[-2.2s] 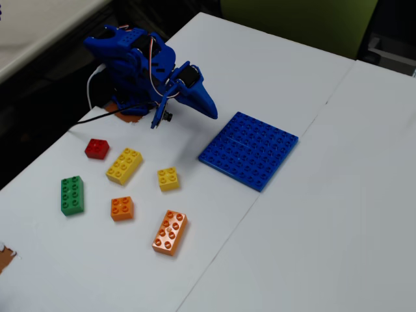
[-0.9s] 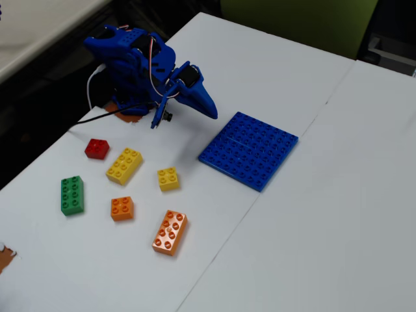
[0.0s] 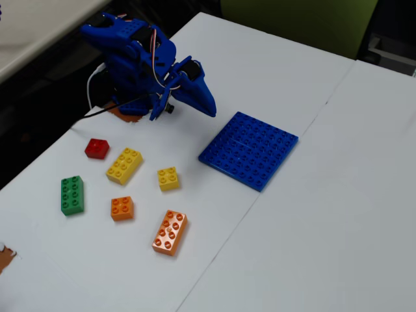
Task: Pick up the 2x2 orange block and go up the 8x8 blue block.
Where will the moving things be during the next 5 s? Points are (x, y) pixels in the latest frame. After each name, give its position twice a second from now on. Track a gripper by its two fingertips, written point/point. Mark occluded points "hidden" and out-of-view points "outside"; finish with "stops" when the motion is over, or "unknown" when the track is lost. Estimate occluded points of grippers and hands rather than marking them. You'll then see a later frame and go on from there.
blue robot gripper: (213, 117)/(215, 115) (208, 116)/(211, 113) (196, 127)/(199, 123) (165, 146)/(171, 143) (134, 165)/(143, 162) (119, 181)/(131, 178) (113, 193)/(130, 191) (108, 206)/(129, 204) (110, 209)/(135, 206) stops

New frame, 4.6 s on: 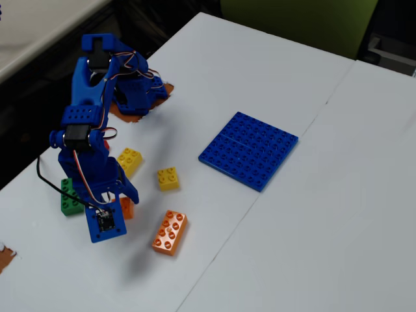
orange 2x2 block: (122, 209) (122, 209) (121, 209) (118, 199) (135, 170) (176, 136) (210, 113) (233, 109) (242, 113) (245, 118) (248, 119)
blue robot gripper: (111, 211)/(137, 203) (111, 211)/(135, 205) (111, 211)/(132, 206) (108, 202)/(129, 198) (122, 175)/(146, 166) (164, 143)/(187, 130) (199, 122)/(219, 107) (222, 118)/(240, 102) (232, 121)/(247, 105) (235, 126)/(250, 110) (237, 127)/(252, 111)

